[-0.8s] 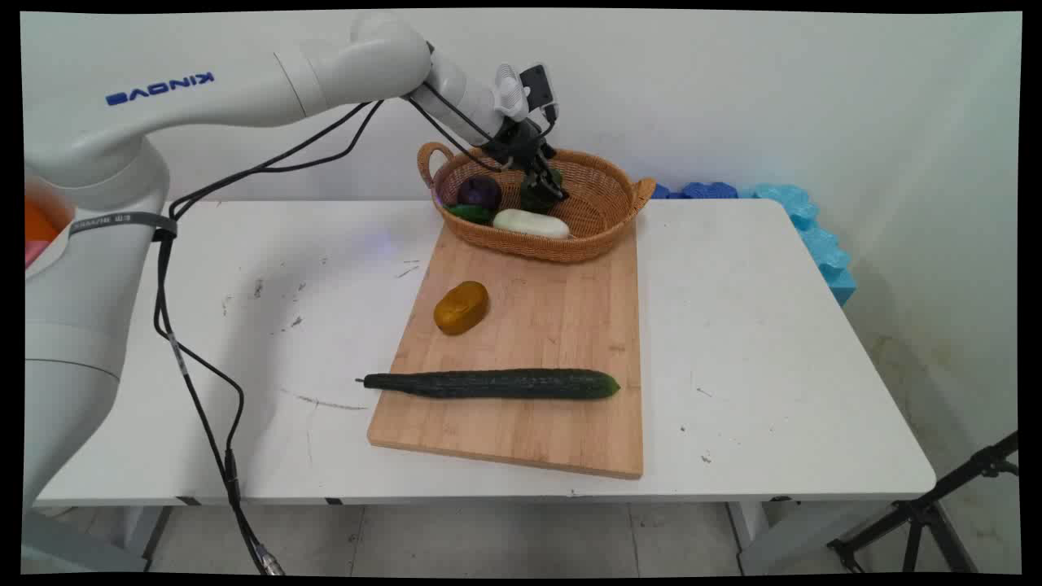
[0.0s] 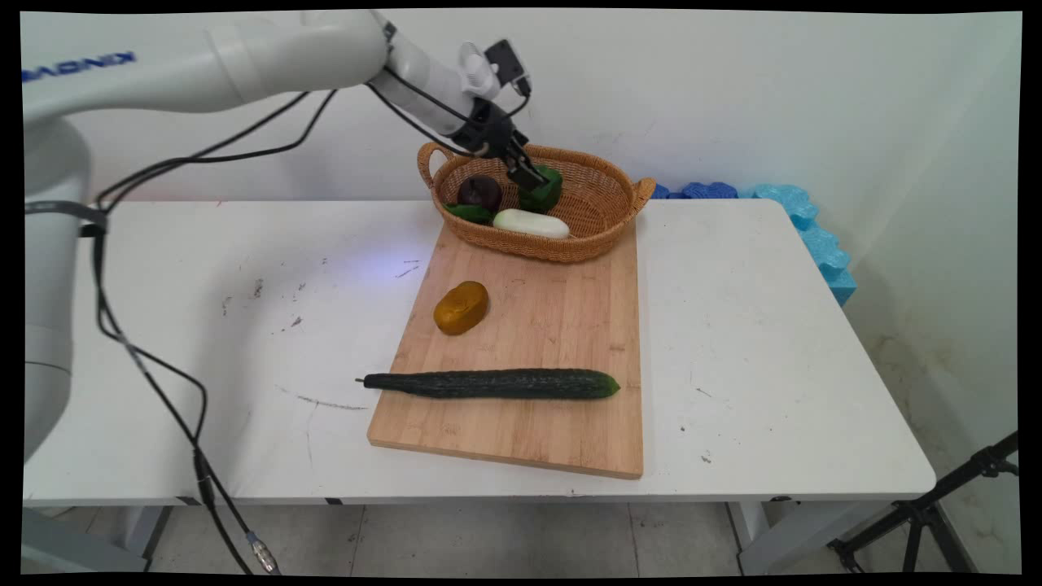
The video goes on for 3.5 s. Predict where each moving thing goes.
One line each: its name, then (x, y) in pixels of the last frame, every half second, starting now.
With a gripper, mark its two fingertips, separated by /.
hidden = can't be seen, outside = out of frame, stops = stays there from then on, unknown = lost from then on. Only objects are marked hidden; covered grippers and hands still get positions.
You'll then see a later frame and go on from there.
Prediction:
brown potato: (461, 308) (461, 308) (461, 308) (458, 307) (455, 305) (458, 296) (486, 253) (514, 210)
black robot gripper: (542, 184)/(524, 174) (519, 216)/(502, 206) (495, 248)/(480, 238) (484, 273)/(469, 262) (476, 298)/(459, 284) (475, 309)/(457, 292) (503, 266)/(485, 249) (531, 223)/(513, 206)

